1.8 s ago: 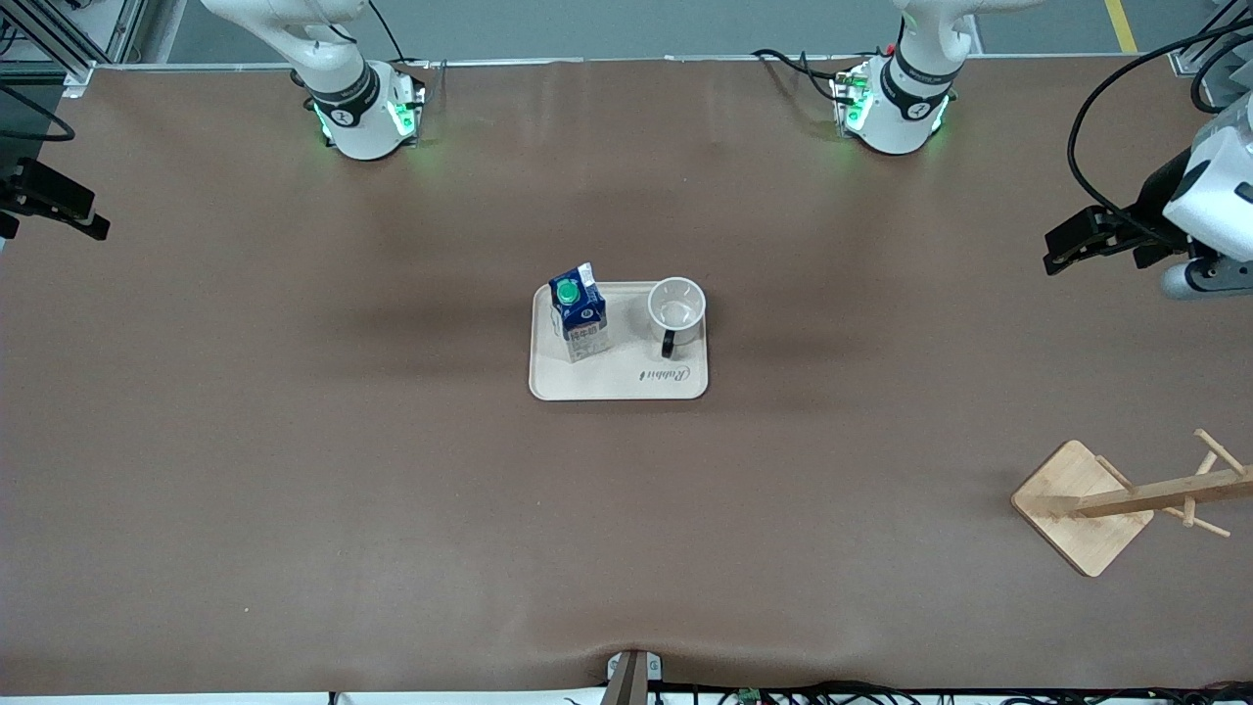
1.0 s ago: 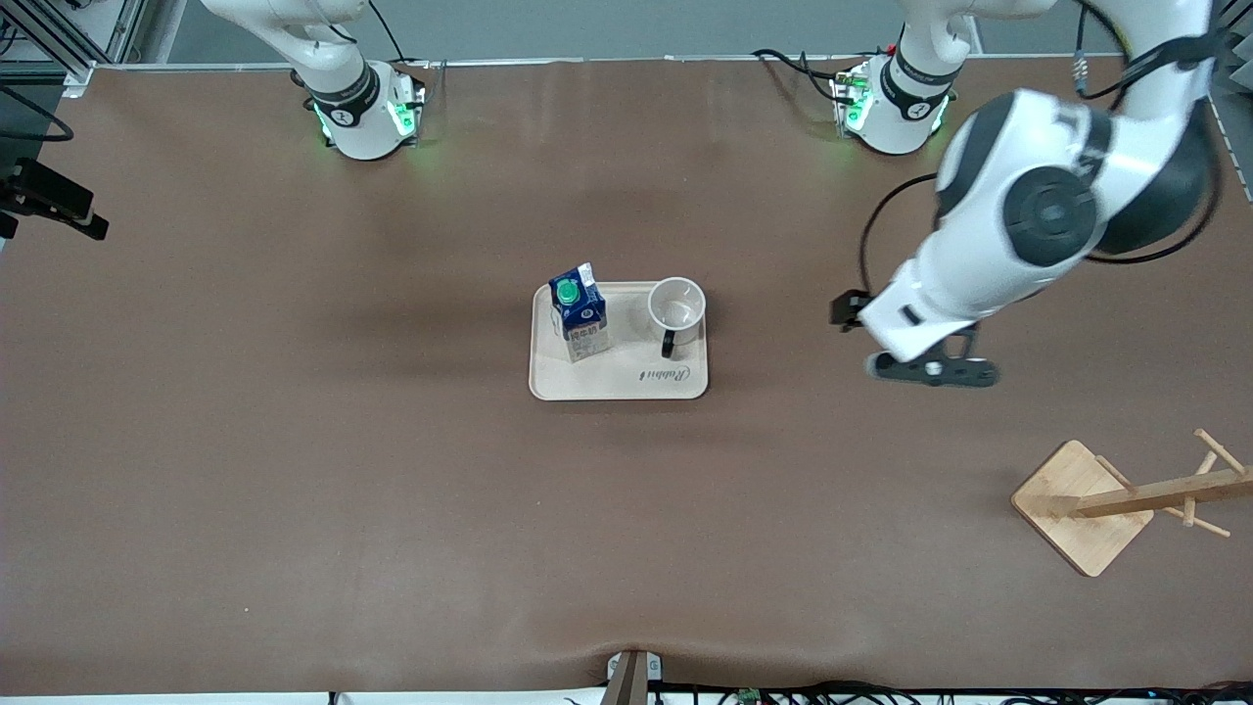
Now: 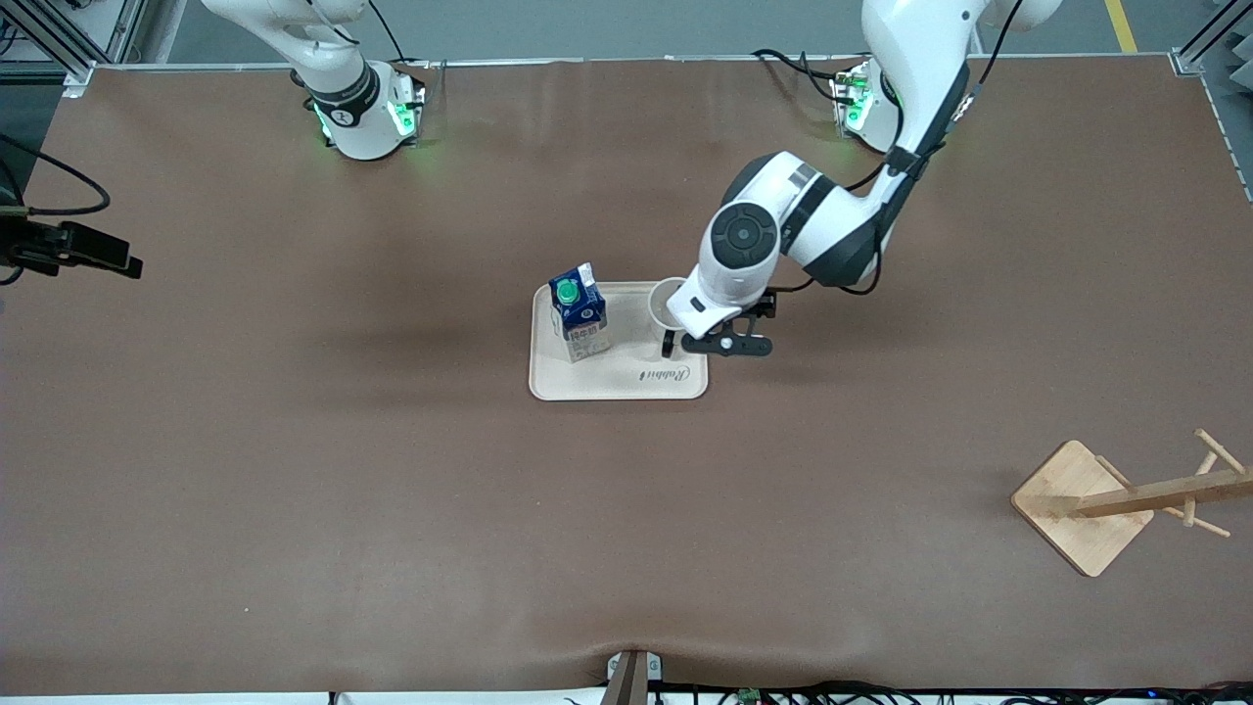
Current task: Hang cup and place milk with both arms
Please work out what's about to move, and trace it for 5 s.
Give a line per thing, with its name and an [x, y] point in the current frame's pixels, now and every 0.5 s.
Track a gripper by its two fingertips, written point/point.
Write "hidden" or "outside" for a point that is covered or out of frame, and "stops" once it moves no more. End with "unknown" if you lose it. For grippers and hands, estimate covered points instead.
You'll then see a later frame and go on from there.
white smiley mug: [675, 313] [675, 313] [675, 313] [687, 317] [750, 327] [880, 340] [1009, 346] [1084, 345] [1131, 364] [1156, 379] [1174, 383]
robot's left gripper: [696, 311]/[750, 314] [678, 306]/[723, 309] [693, 312]/[699, 313] [694, 316]/[698, 316] [776, 318]/[780, 318] [915, 330]/[920, 330] [1047, 342]/[1052, 342] [1127, 340]/[1132, 341] [1173, 361]/[1179, 362] [1192, 379]/[1197, 380] [1214, 380]/[1220, 381]
robot's right gripper: [58, 267]/[135, 269] [75, 269]/[149, 272] [110, 286]/[177, 288] [188, 292]/[250, 303] [263, 286]/[326, 305] [376, 282]/[440, 298] [473, 292]/[535, 302] [548, 291]/[609, 286] [539, 308]/[597, 292] [550, 305]/[605, 286] [554, 310]/[599, 295]

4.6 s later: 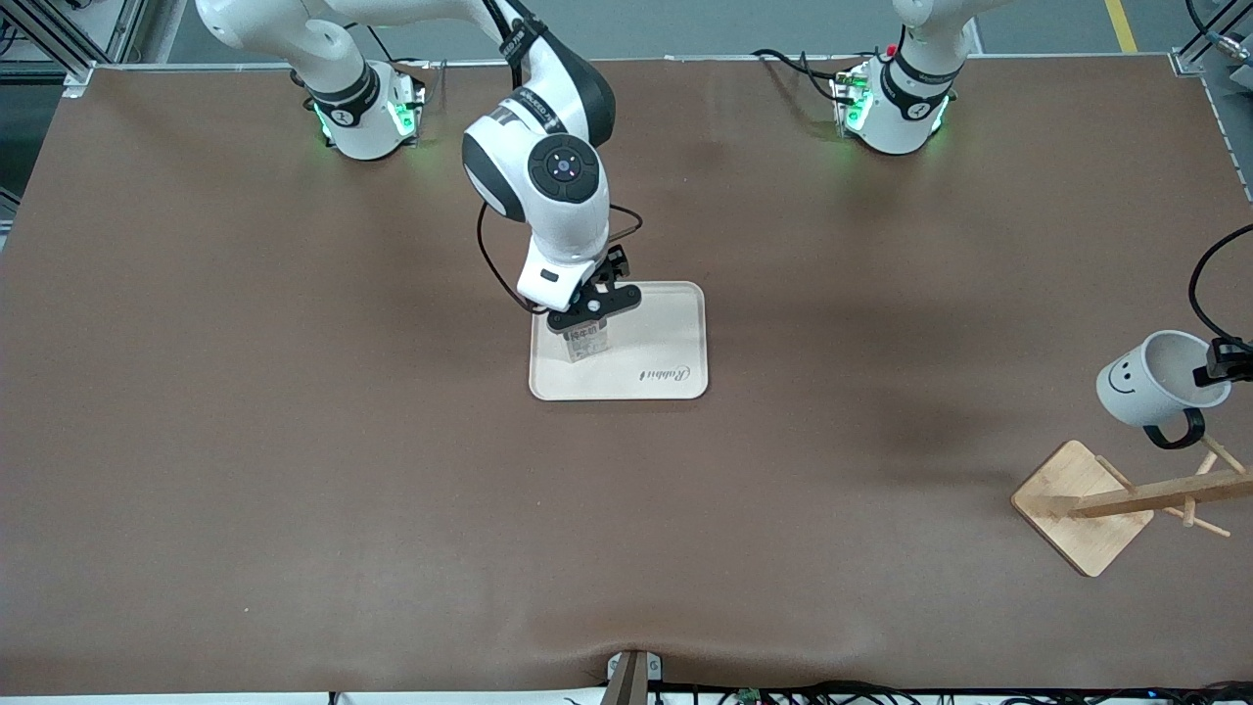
white smiley mug: [1161, 382] [1179, 384] [1186, 396] [1182, 414] [1173, 451] [1165, 470] [1171, 454] [1171, 455] [1171, 455] [1167, 462] [1173, 449]
blue and white milk carton: [580, 313] [579, 313] [565, 300] [484, 321] [384, 319] [310, 317] [260, 311] [261, 309] [262, 307] stops
robot's left gripper: [1199, 379]/[1204, 380] [1218, 380]/[1223, 380] [1227, 391]/[1232, 392] [1224, 399]/[1238, 400] [1202, 399]/outside [1183, 374]/outside [1132, 338]/[1211, 341] [1090, 309]/[1168, 309] [1051, 265]/[1135, 267] [1056, 244]/[1138, 244] [1053, 245]/[1134, 244]
robot's right gripper: [550, 306]/[605, 287] [559, 310]/[594, 298] [541, 286]/[576, 276] [454, 307]/[491, 303] [347, 313]/[384, 316] [263, 310]/[297, 315] [210, 304]/[240, 307] [212, 302]/[241, 304] [216, 302]/[245, 304] [209, 299]/[254, 304] [207, 299]/[257, 304]

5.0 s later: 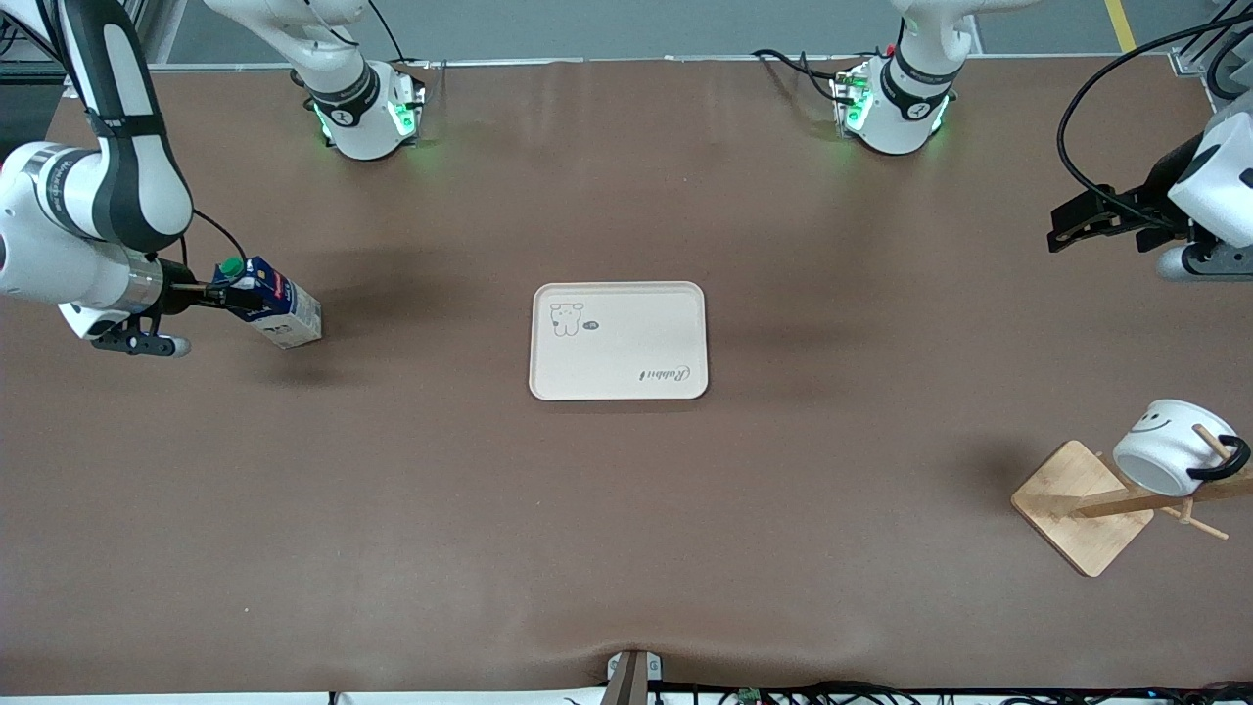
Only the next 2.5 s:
robot's left gripper: [1053, 245]/[1134, 244] [1061, 241]/[1144, 240] [1067, 229]/[1153, 228] [1064, 227]/[1150, 222] stops
robot's right gripper: [207, 299]/[257, 304] [195, 307]/[245, 312] [144, 370]/[203, 373] [19, 356]/[101, 355] outside/[68, 218] [8, 189]/[89, 190]

